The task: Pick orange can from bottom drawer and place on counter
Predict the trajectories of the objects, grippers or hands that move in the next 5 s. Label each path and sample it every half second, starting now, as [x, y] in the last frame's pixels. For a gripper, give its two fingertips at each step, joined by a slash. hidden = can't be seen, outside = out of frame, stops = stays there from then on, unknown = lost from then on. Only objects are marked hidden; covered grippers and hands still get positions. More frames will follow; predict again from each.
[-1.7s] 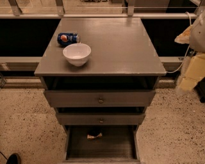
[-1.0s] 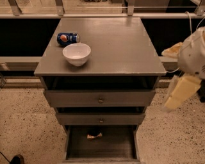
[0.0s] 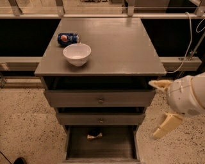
robot gripper: [149, 83]/[152, 138] [139, 91]/[142, 144] [129, 99]/[132, 151] [118, 106]/[121, 156] [111, 113]/[113, 156] [110, 112]/[113, 152] [108, 115]/[111, 152] [106, 121]/[107, 155] [105, 127]/[105, 160] [103, 132]/[103, 163] [102, 133]/[101, 163]

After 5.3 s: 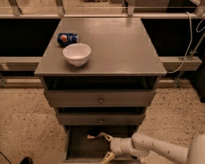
crushed orange can: [95, 134] [95, 134] [95, 134] [95, 134] [95, 134] [95, 134] [95, 134] [95, 134] [94, 136] [92, 138] [90, 140]
robot gripper: [102, 133]/[101, 163] [100, 131]/[99, 160] [101, 129]/[97, 157] [101, 128]/[95, 153] [102, 125]/[95, 149] [104, 124]/[97, 147] [104, 124]/[97, 145] [100, 126]/[95, 143] [97, 128]/[93, 143] [94, 131]/[92, 144] [92, 135]/[91, 145]

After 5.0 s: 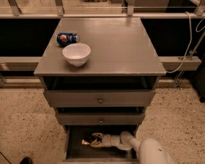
crushed orange can: [90, 140] [93, 141] [102, 137] [112, 135] [115, 139] [116, 138] [116, 125] [121, 103] [127, 78] [130, 69] [131, 52]
robot gripper: [92, 135]/[91, 145] [96, 134]/[95, 145] [104, 129]/[104, 143] [115, 127]/[115, 141] [118, 130]/[117, 146] [119, 128]/[119, 145] [119, 115]/[121, 131] [123, 92]/[126, 109] [130, 67]/[133, 86] [133, 57]/[135, 77] [135, 41]/[135, 61]

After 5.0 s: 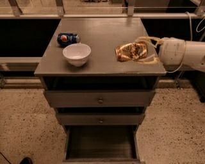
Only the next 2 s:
crushed orange can: [131, 52] [128, 49] [127, 52] [126, 54] [125, 54]
robot gripper: [135, 41]/[135, 61] [132, 39]/[131, 58] [130, 43]/[129, 59] [129, 45]/[128, 60] [128, 46]/[128, 61]

